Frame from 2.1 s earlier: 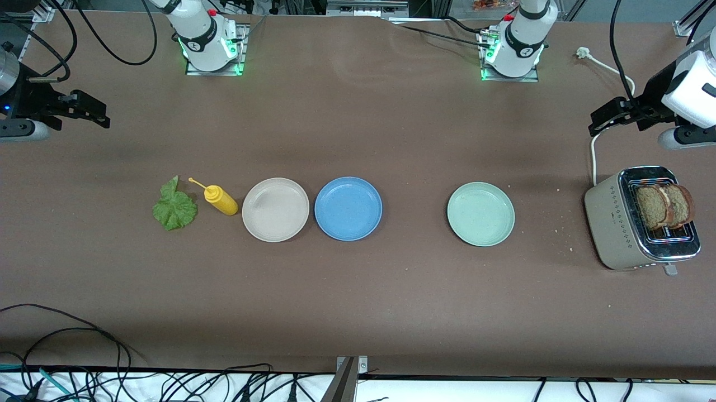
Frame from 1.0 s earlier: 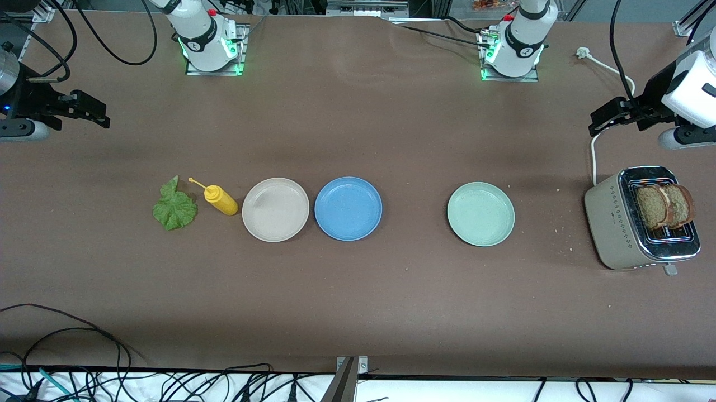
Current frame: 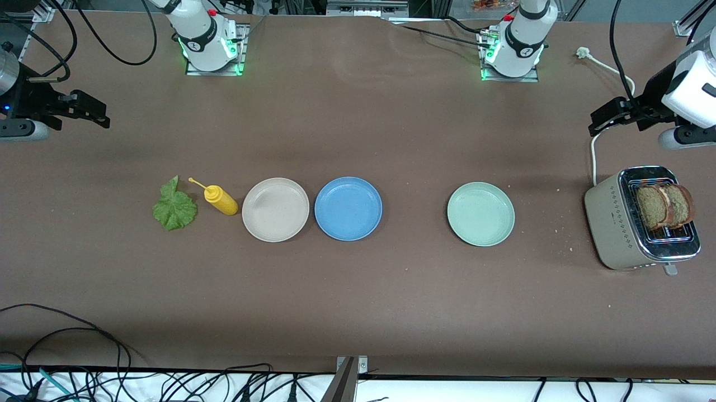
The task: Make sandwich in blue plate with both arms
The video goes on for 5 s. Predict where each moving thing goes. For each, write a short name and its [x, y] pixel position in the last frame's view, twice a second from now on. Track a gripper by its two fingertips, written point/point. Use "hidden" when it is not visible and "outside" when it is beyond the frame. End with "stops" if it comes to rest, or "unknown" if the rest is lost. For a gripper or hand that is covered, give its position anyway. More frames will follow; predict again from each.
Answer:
robot's left gripper: [592, 133]/[637, 128] [592, 133]/[637, 128] [593, 133]/[638, 128] [593, 133]/[639, 128] [593, 133]/[639, 128] [594, 133]/[640, 128] [598, 155]/[641, 146] [626, 177]/[667, 164] [640, 212]/[680, 202] [639, 216]/[678, 208] [635, 206]/[673, 198]

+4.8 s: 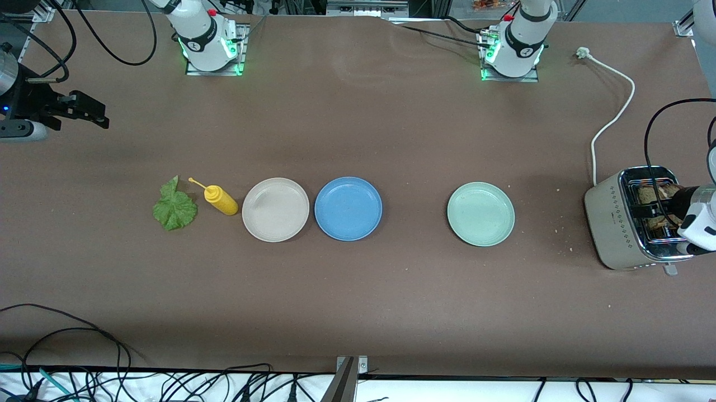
brown bread slice: [651, 208] [651, 208] [649, 207] [656, 206] [675, 195] [667, 195] [598, 206] [492, 200] [409, 197] [366, 197] [349, 199]
robot's left gripper: [635, 209]/[673, 200] [640, 203]/[667, 197] [648, 201]/[655, 199] [667, 196]/[672, 195] [695, 175]/[699, 175] [685, 178]/[689, 178] [612, 190]/[616, 190] [496, 185]/[500, 184] [418, 188]/[421, 187] [372, 186]/[374, 185] [355, 186]/[358, 186]

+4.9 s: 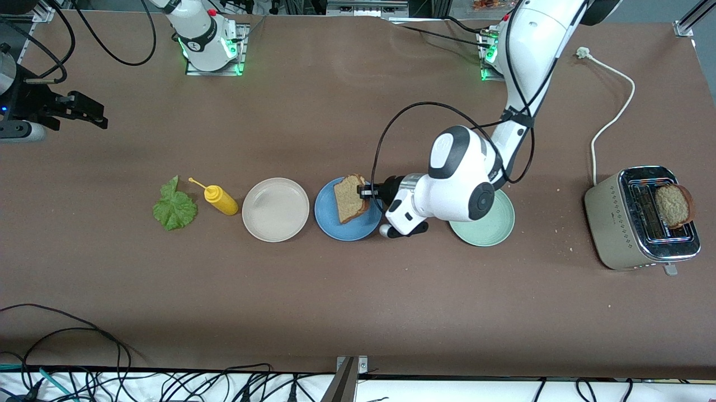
robot's left gripper: [357, 188]/[360, 187] [344, 183]/[347, 183] [346, 189]/[348, 189] [347, 191]/[350, 191] [353, 198]/[361, 198] [370, 217]/[393, 216] [403, 234]/[428, 231] [485, 232]/[518, 232] [559, 176]/[601, 177] [606, 133]/[655, 130] [608, 129]/[656, 125]
robot's right gripper: [59, 126]/[103, 125] [59, 126]/[103, 125] [59, 126]/[103, 125] [59, 126]/[103, 125] [59, 126]/[103, 125] [59, 126]/[103, 125] [65, 130]/[108, 129] [88, 153]/[127, 153] [124, 186]/[157, 184] [153, 197]/[181, 195] [165, 199]/[176, 198]

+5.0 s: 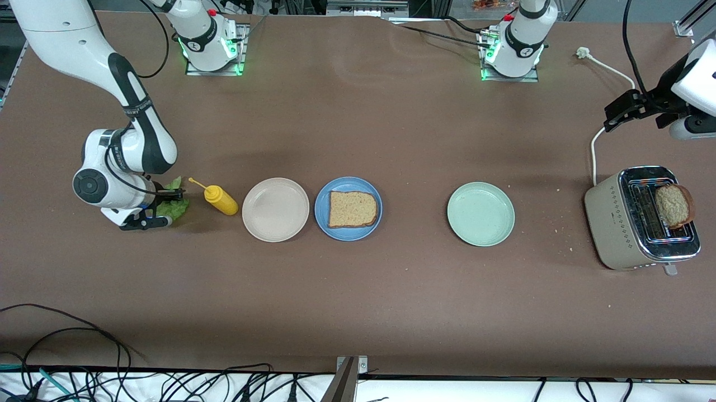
green lettuce leaf: [171, 203] [159, 199] [151, 195] [230, 182] [314, 195] [340, 208] stops
robot's right gripper: [165, 199]/[175, 198] [158, 200]/[161, 199] [148, 192]/[151, 191] [228, 181]/[231, 181] [315, 191]/[318, 190] [340, 201]/[345, 201] [332, 205]/[358, 201] [279, 186]/[313, 183] [182, 177]/[219, 165] [120, 182]/[146, 161] [139, 201]/[150, 174]

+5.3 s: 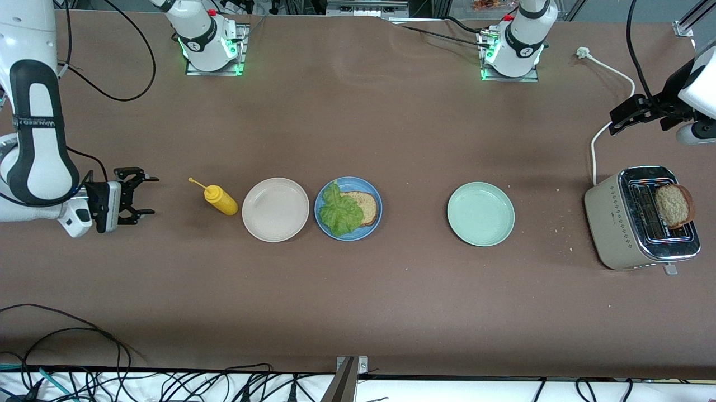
yellow mustard bottle: [219, 199] [219, 199] [219, 199] [219, 199] [220, 199] [223, 199] [234, 203] [245, 207] [260, 203] [269, 194] [268, 196]
robot's right gripper: [152, 210]/[157, 180] [177, 218]/[176, 188] [195, 214]/[192, 184] [210, 211]/[204, 182] [221, 213]/[216, 184] [225, 203]/[224, 194] [220, 207]/[220, 204] [232, 210]/[232, 207] [257, 208]/[258, 205] [282, 200]/[283, 197] [275, 202]/[276, 199]

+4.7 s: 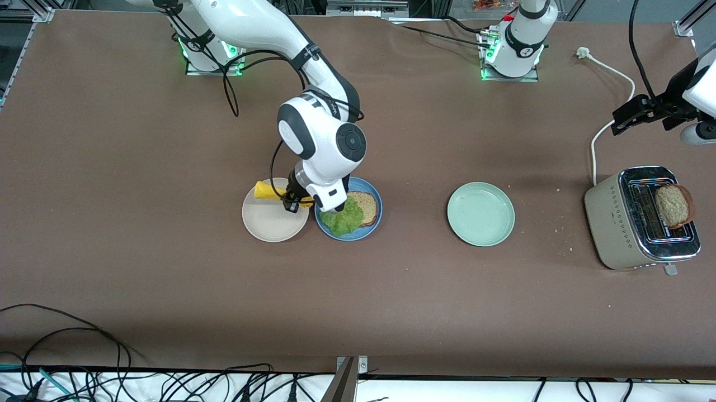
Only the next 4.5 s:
brown bread slice: [672, 207] [672, 207] [672, 207] [672, 207] [672, 207] [673, 207] [673, 207] [673, 207] [681, 199] [691, 189]
yellow mustard bottle: [275, 192] [260, 200] [238, 206] [221, 197] [211, 194] stops
robot's left gripper: [615, 132]/[663, 127] [617, 133]/[665, 128] [631, 157]/[681, 150] [661, 193]/[710, 191] [680, 201]/outside [674, 203]/[714, 201] [678, 205]/[705, 205] [682, 205]/[692, 205] [687, 208]/[692, 208] [712, 187]/outside
robot's right gripper: [283, 200]/[284, 197] [262, 205]/[263, 201] [229, 208]/[229, 204] [222, 199]/[221, 195] [213, 196]/[211, 193] [224, 199]/[223, 196] [219, 201]/[218, 198] [218, 208]/[211, 191] [189, 217]/[182, 189] [148, 226]/[147, 195]

